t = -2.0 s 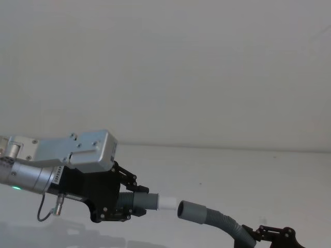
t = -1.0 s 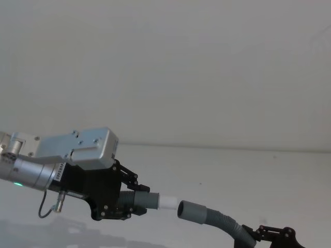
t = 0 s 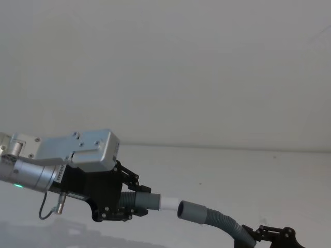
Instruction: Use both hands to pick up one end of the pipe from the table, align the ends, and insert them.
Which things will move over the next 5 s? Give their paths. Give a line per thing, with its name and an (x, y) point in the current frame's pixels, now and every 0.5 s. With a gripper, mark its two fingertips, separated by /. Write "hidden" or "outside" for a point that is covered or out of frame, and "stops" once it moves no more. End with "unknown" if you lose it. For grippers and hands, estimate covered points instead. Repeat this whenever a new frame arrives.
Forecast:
gray pipe with white connector: (140, 200) (142, 202) (145, 205) (145, 205) (146, 200) (153, 195) (161, 197) (161, 202) (158, 207) (154, 209) (152, 203)
gray corrugated pipe: (218, 220) (218, 220) (218, 220) (217, 221) (216, 220) (218, 217) (223, 217) (225, 221) (224, 226) stops
robot's left gripper: (150, 195)/(147, 212) (152, 196)/(149, 213) (154, 201)/(151, 218) (153, 202)/(150, 219) (155, 196)/(151, 212) (165, 190)/(161, 206) (177, 193)/(173, 210) (177, 200)/(172, 217) (174, 206)/(168, 223) (167, 208)/(161, 224) (162, 203)/(156, 219)
robot's right gripper: (234, 241)/(239, 231) (234, 241)/(239, 231) (234, 241)/(239, 231) (234, 241)/(239, 231) (232, 243)/(236, 232) (231, 243)/(235, 232) (232, 245)/(236, 233) (234, 246)/(238, 234) (237, 247)/(240, 235) (239, 247)/(242, 235) (240, 246)/(244, 234)

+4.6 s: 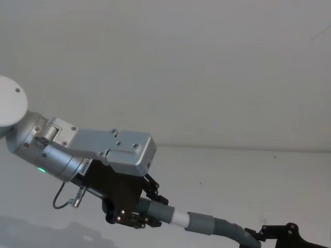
gray pipe with white connector: (153, 208) (152, 202) (153, 197) (156, 196) (154, 197) (150, 197) (150, 197) (152, 196) (154, 195) stops
gray corrugated pipe: (223, 228) (225, 227) (227, 227) (230, 226) (231, 225) (230, 224) (229, 221) (228, 219) (227, 217) (227, 215) (227, 212)
robot's left gripper: (166, 207)/(160, 224) (162, 201)/(157, 217) (169, 194)/(165, 210) (173, 193)/(168, 209) (168, 195)/(164, 211) (163, 195)/(159, 211) (164, 194)/(160, 210) (166, 193)/(162, 210) (167, 192)/(163, 208) stops
robot's right gripper: (239, 247)/(243, 235) (241, 246)/(244, 235) (241, 247)/(245, 235) (244, 247)/(248, 236) (246, 245)/(250, 234) (246, 243)/(249, 232) (244, 240)/(248, 229) (243, 237)/(247, 227) (242, 235)/(246, 225) (241, 234)/(246, 224) (240, 232)/(245, 223)

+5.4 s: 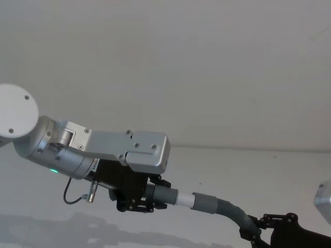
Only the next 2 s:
gray corrugated pipe: (227, 211) (224, 209) (222, 208) stops

